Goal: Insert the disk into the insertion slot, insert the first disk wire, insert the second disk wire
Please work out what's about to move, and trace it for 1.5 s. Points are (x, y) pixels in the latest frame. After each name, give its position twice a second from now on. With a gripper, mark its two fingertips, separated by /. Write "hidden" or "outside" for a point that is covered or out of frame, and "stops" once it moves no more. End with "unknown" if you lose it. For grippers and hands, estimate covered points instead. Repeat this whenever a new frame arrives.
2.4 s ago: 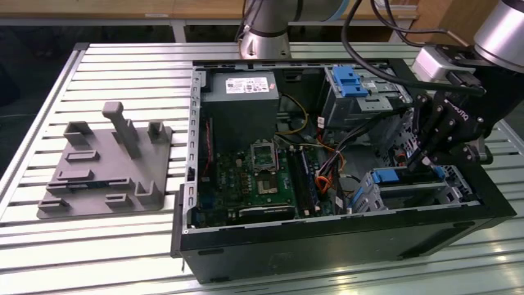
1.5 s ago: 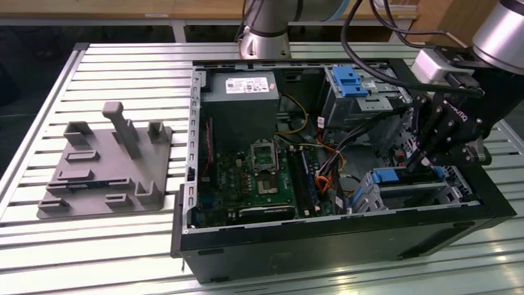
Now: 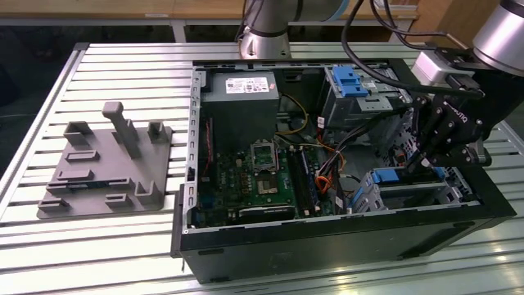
gripper: (413, 169)/(414, 172) (412, 166)/(416, 172) (418, 159)/(423, 165) (426, 149)/(431, 155)

